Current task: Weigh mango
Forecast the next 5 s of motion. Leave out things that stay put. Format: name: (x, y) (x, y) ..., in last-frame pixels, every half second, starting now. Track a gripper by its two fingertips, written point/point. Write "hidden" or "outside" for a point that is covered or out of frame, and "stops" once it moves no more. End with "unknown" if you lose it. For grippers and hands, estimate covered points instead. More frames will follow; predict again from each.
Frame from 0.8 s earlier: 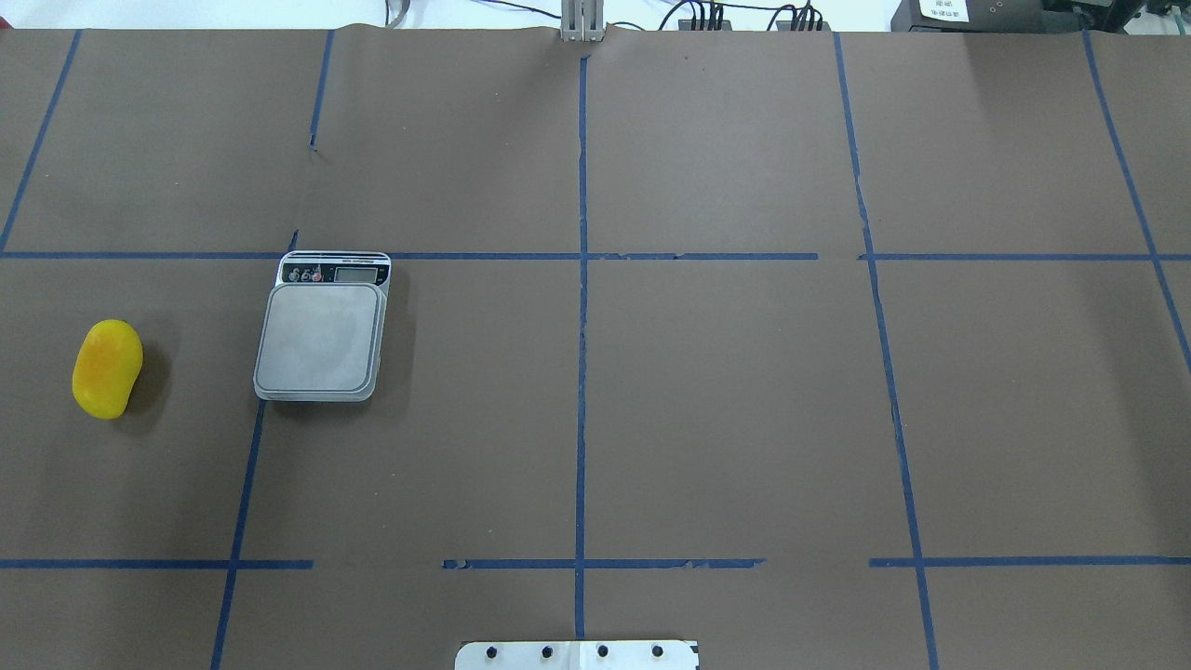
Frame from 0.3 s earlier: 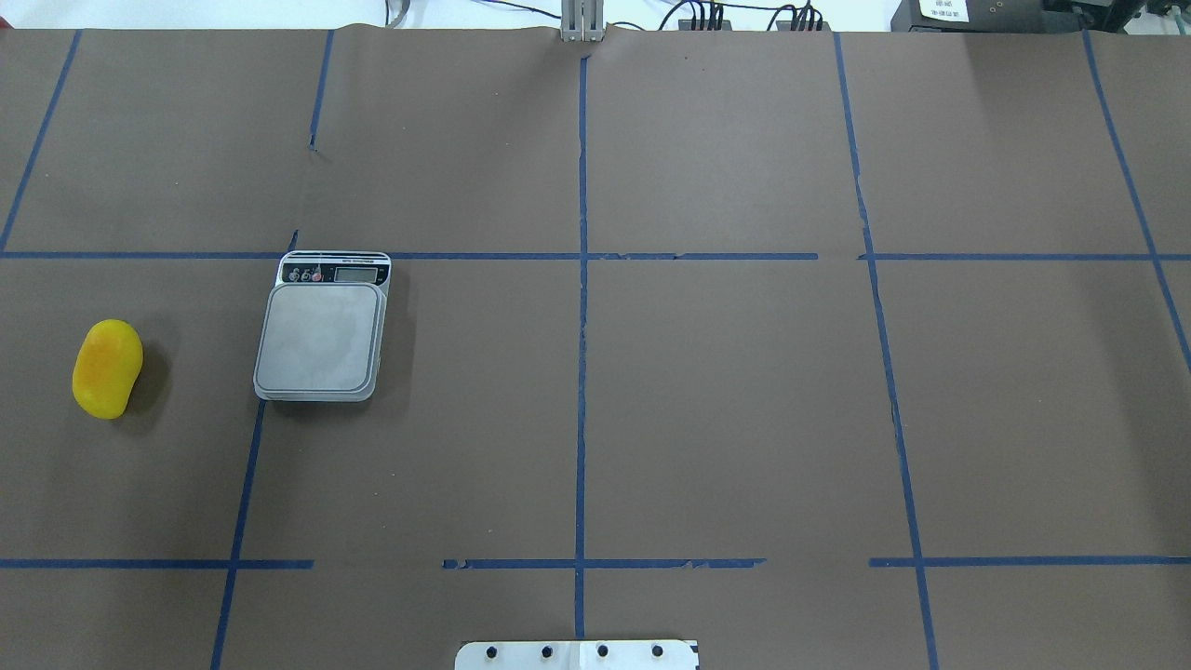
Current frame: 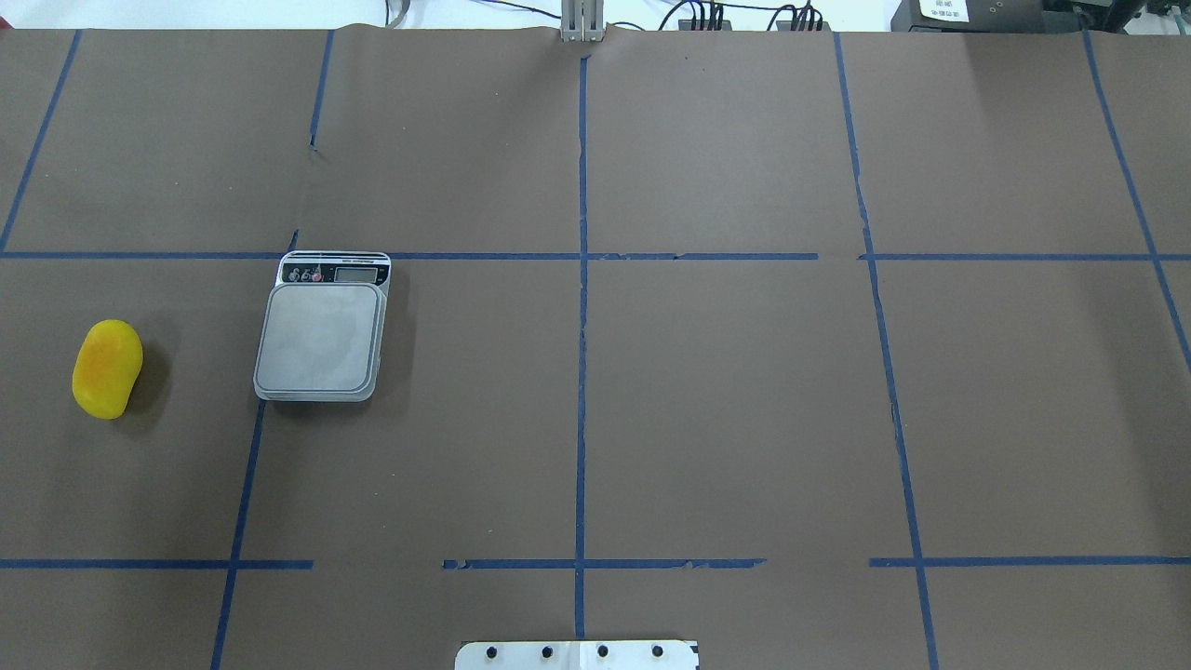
yellow mango: (108, 369) (108, 369) (108, 369) (108, 369) (112, 367) (153, 351) (237, 332) (301, 322) stops
robot's left gripper: outside outside (45, 329)/(117, 329) (68, 347)/(140, 347) (71, 353)/(135, 353) (123, 337)/(172, 334) (228, 291)/(276, 283) (279, 314)/(326, 306) (277, 313)/(326, 306) (173, 236)/(249, 233) outside

